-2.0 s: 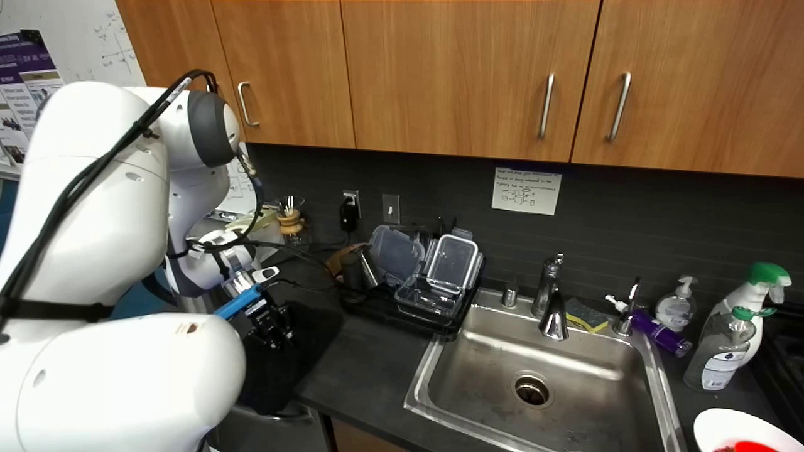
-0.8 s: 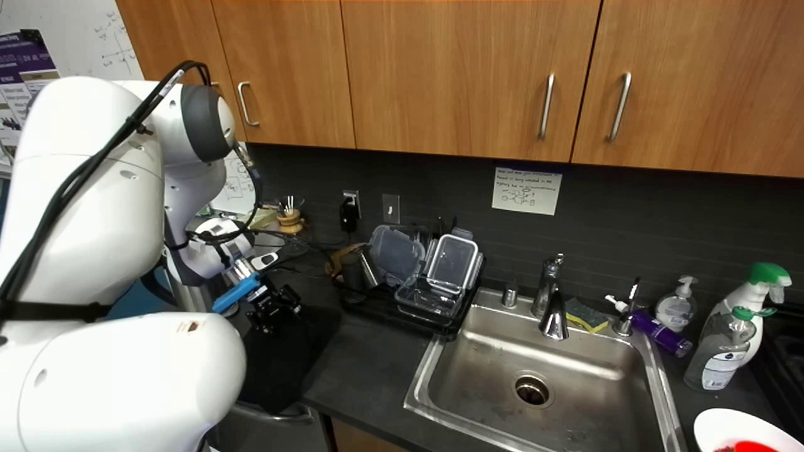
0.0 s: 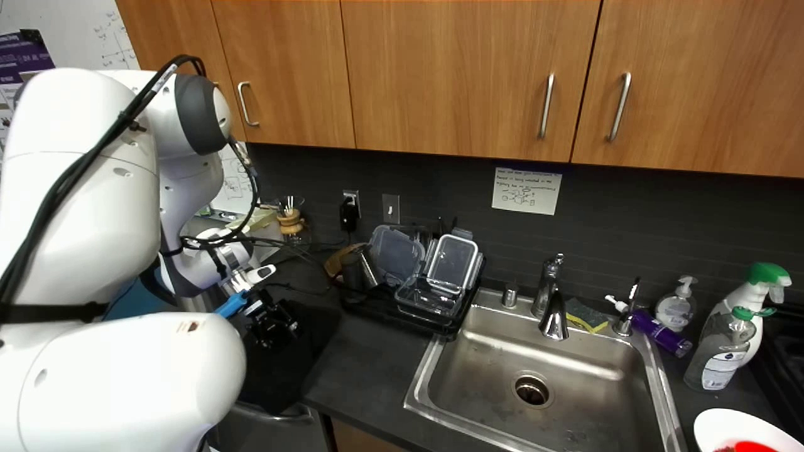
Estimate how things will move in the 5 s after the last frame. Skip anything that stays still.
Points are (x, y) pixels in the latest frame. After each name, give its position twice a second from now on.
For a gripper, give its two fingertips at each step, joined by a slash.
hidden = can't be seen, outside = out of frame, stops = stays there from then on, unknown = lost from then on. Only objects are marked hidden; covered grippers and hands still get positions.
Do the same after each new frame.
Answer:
gripper: (299, 336)/(278, 349) (297, 342)/(278, 353) (297, 343)/(279, 354) (304, 331)/(289, 343) (312, 315)/(301, 327) (311, 316)/(302, 329) (306, 308)/(293, 318) (308, 304)/(290, 309) (306, 305)/(288, 309) (306, 305)/(288, 309) (281, 302)/(258, 302)

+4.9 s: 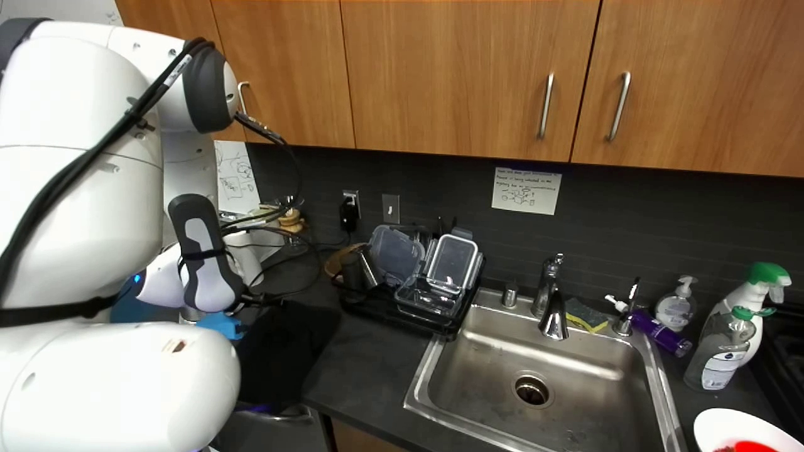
gripper: (285, 302)/(263, 303) (265, 293)/(237, 291) (265, 293)/(236, 290) (265, 293)/(236, 290) (257, 294)/(227, 291) (237, 302)/(208, 290) (233, 315)/(205, 301) (235, 311)/(206, 298) (238, 302)/(211, 287) (239, 303)/(212, 288) (227, 331)/(201, 313)

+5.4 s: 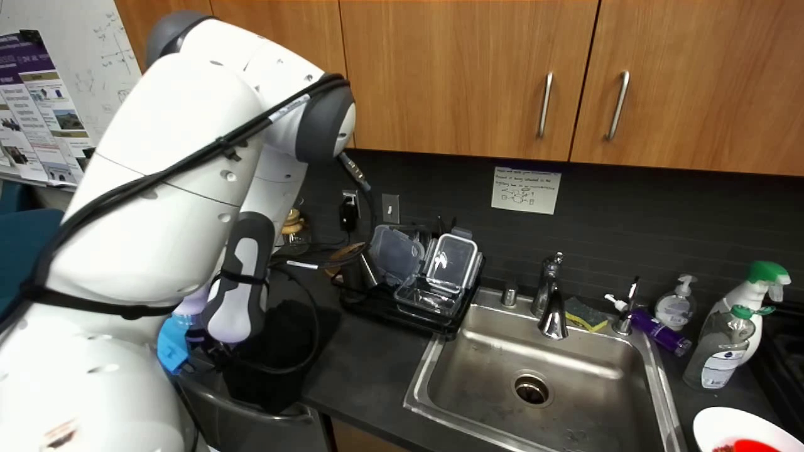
gripper: (222, 367)/(198, 346) (230, 384)/(206, 364) (260, 367)/(233, 352) (269, 360)/(240, 346) (281, 362)/(253, 347) (291, 361)/(261, 348) (299, 354)/(268, 342) (304, 346)/(274, 335) (307, 340)/(277, 328) (307, 338)/(277, 327) (313, 340)/(284, 328)

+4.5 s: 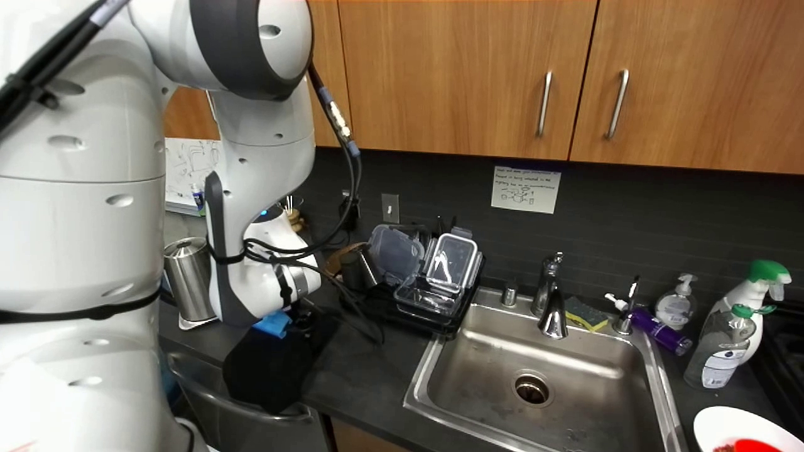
black cloth: (280, 354) (280, 354) (280, 354) (280, 354) (280, 354) (280, 354) (280, 354) (278, 354) (273, 354) (267, 353) (263, 351)
gripper: (307, 338)/(277, 327) (312, 340)/(282, 327) (324, 345)/(295, 333) (323, 348)/(294, 337) (323, 353)/(300, 345) (316, 353)/(310, 351) (302, 344)/(301, 344) (288, 338)/(286, 338) (273, 338)/(272, 338) (258, 339)/(257, 339) (246, 336)/(245, 337)

